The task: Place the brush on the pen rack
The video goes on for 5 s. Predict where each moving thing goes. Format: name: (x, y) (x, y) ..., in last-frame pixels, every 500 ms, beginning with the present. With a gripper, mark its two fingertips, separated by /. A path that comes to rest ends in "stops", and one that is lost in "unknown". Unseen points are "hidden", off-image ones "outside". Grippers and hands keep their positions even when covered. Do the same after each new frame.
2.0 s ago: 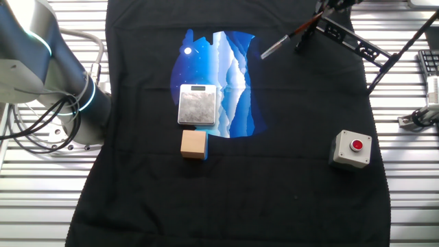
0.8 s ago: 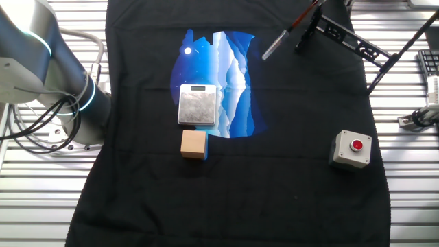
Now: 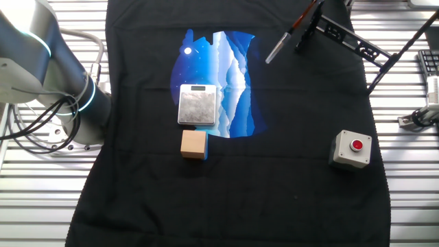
brown-handled brush with clear cap: (296, 26) (297, 26) (296, 24) (296, 22) (312, 18) (328, 17) (341, 19) (349, 21) stops
gripper: outside outside outside/(314, 1) outside outside outside outside outside/(366, 1) outside/(365, 1) outside/(367, 0) outside/(369, 1)

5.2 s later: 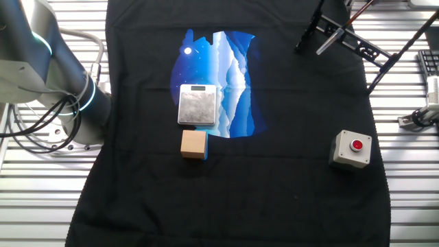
brown-handled brush with clear cap: (350, 21) (349, 22) (348, 20) (347, 18) (348, 14) (348, 12) (345, 10) (343, 7) (341, 5) (339, 4) (336, 3)
gripper: outside/(370, 1) (367, 3)/(369, 4) (367, 0)/(370, 2) outside outside outside outside outside outside outside outside

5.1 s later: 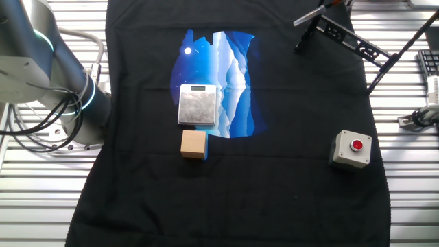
brown-handled brush with clear cap: (335, 3) (331, 4) (325, 6) (325, 4) (323, 3) (320, 0) (319, 0) stops

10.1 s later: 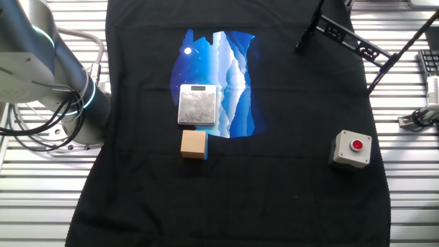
brown-handled brush with clear cap: hidden hidden hidden hidden hidden (309, 0) (309, 0) hidden (333, 12) (344, 9) hidden

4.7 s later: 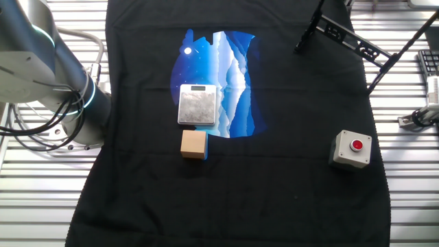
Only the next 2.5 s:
brown-handled brush with clear cap: (350, 6) hidden hidden (346, 6) (348, 7) (370, 11)
gripper: outside outside/(330, 4) (312, 11)/(316, 18) (306, 28)/(310, 36) (302, 35)/(306, 42) (302, 34)/(306, 41)

